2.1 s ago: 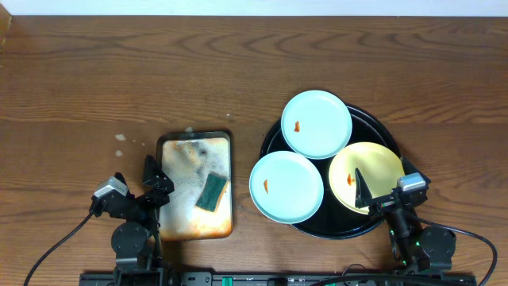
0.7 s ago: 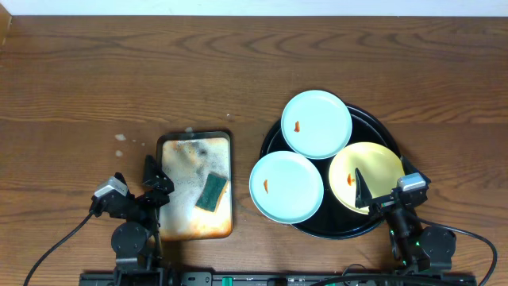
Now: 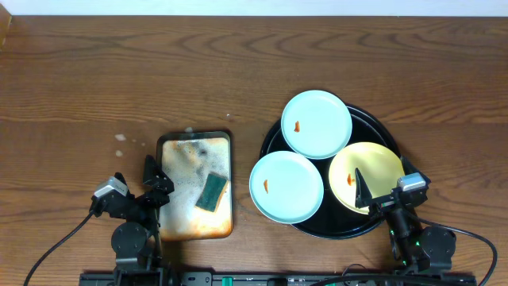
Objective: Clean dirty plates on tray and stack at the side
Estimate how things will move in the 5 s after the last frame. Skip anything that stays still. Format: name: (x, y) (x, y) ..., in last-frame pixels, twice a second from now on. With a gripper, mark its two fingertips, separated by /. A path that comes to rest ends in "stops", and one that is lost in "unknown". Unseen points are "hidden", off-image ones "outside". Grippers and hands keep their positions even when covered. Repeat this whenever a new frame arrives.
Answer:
robot's left gripper: (118, 173)/(148, 156) (126, 169)/(156, 155) (149, 160)/(180, 154) (152, 151)/(187, 142) (182, 179)/(209, 177) (192, 186)/(204, 186) (203, 192)/(205, 192) (194, 182)/(202, 183) (202, 186)/(203, 187) (203, 192)/(205, 193) (199, 180)/(215, 182)
robot's right gripper: (357, 168)/(400, 158) (351, 172)/(392, 157) (348, 173)/(387, 154) (347, 130)/(382, 125) (342, 117)/(368, 119) (345, 123)/(374, 127) stops

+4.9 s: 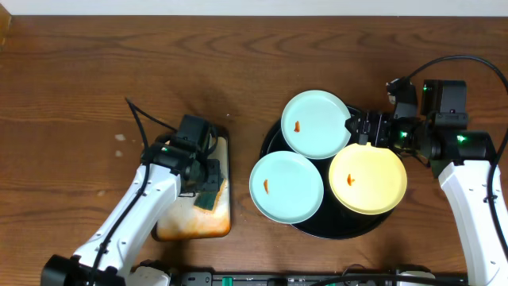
green and yellow sponge: (210, 193) (209, 193) (208, 187) stops
robot's left gripper: (198, 178)/(215, 180) (208, 199)/(210, 199) (198, 180)/(212, 182) (203, 173)/(214, 175) (201, 179)/(209, 181) (190, 191)/(208, 192) (206, 201)/(207, 201) (186, 184)/(207, 184) (199, 183)/(211, 184) (201, 186)/(202, 187) (191, 179)/(207, 180)

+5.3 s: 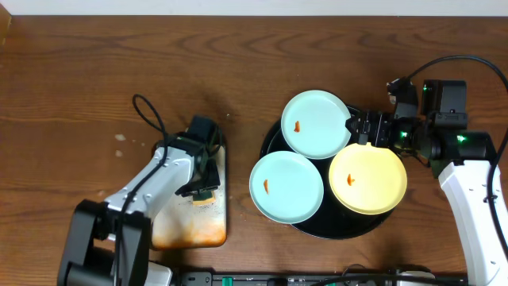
green and yellow sponge: (204, 188) (202, 188) (201, 188) (202, 168) (241, 123) (287, 112) (310, 123) (314, 127) (311, 129) (311, 129) (306, 125)
robot's left gripper: (192, 187)/(206, 186) (197, 187)/(199, 187) (198, 177)/(200, 177) (194, 185)/(196, 185) (233, 106)/(235, 107) (290, 109)/(292, 110) (314, 125)/(316, 125) (315, 121)/(317, 122) (313, 127)/(315, 127) (313, 127)/(315, 128) (296, 119)/(299, 120)
robot's right gripper: (348, 122)/(378, 126) (348, 122)/(378, 126) (348, 121)/(378, 125) (351, 120)/(379, 125) (360, 112)/(377, 115) (350, 116)/(362, 117) (341, 122)/(347, 123) (344, 125)/(346, 125) (352, 127)/(353, 127) stops

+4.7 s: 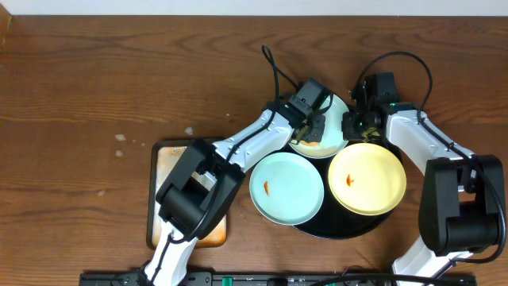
green and yellow sponge: (312, 130) (303, 122) (298, 117) (290, 124) (289, 126) (276, 120) (260, 114) (207, 142) (186, 172) (191, 197) (190, 196)
pale green plate: (317, 125) (316, 125) (318, 125) (333, 117) (342, 119) (344, 118) (346, 116) (342, 116) (336, 118) (332, 115) (332, 114)
robot's left gripper: (310, 127)/(313, 127) (289, 115)/(291, 117) (282, 106)/(284, 107) (283, 117)/(285, 118) (286, 118)/(289, 119) (286, 119)/(289, 120) (258, 107)/(261, 108) (203, 129)/(208, 130) (175, 158)/(183, 157) (175, 163)/(186, 162) (162, 163)/(196, 160)
robot's right gripper: (349, 129)/(350, 129) (347, 130)/(348, 130) (348, 130)/(349, 130) (365, 114)/(365, 114) (375, 103)/(375, 103) (380, 99)/(380, 99) (375, 97)/(375, 97) (368, 94)/(368, 94) (353, 94)/(353, 94) (350, 94)/(350, 94) (349, 94)/(349, 94)

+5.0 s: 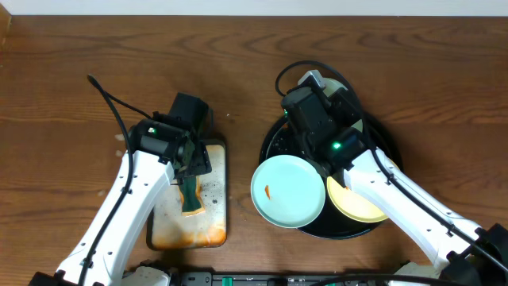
pale green plate: (332, 114) (329, 116) (329, 114) (340, 114) (392, 113) (425, 132) (433, 133) stops
robot's left gripper: (162, 163)/(196, 160) (161, 163)/(197, 160) (161, 163)/(198, 160) (161, 163)/(198, 160) (161, 164)/(198, 160) (161, 164)/(198, 160) (161, 164)/(198, 160) (157, 170)/(194, 172) (166, 158)/(203, 160) (168, 184)/(203, 177) (178, 198)/(197, 194)
robot's right gripper: (349, 94)/(349, 94) (346, 96)/(346, 96) (346, 95)/(346, 95) (361, 96)/(361, 96) (435, 108)/(435, 108) (482, 140)/(482, 140) (451, 130)/(456, 135) (376, 105)/(392, 110) (358, 124)/(384, 128) stops

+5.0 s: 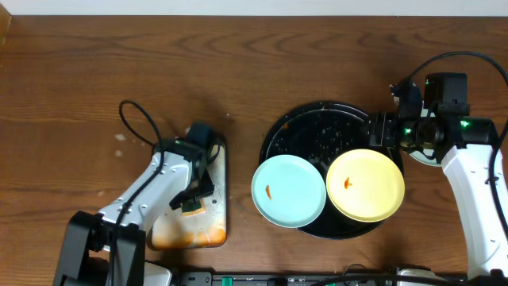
green and yellow sponge: (190, 196) (194, 191) (201, 180) (201, 180) (213, 179) (283, 154) (335, 161) (355, 180) (351, 178) (354, 177) (364, 177)
robot's left gripper: (178, 198)/(197, 194) (192, 188)/(194, 188) (198, 174)/(200, 174) (199, 178)/(201, 178) (198, 166)/(200, 166) (272, 132)/(275, 132) (337, 162)/(338, 163) (355, 179)/(357, 180) (356, 182)/(358, 183) (360, 178)/(361, 179) (364, 183)/(366, 184)
robot's right gripper: (360, 127)/(382, 131) (360, 127)/(382, 131) (361, 127)/(382, 131) (361, 127)/(382, 131) (368, 131)/(387, 135) (397, 167)/(412, 175) (384, 186)/(397, 193) (386, 173)/(398, 180) (388, 170)/(398, 176) (391, 173)/(403, 180) (390, 175)/(402, 182)

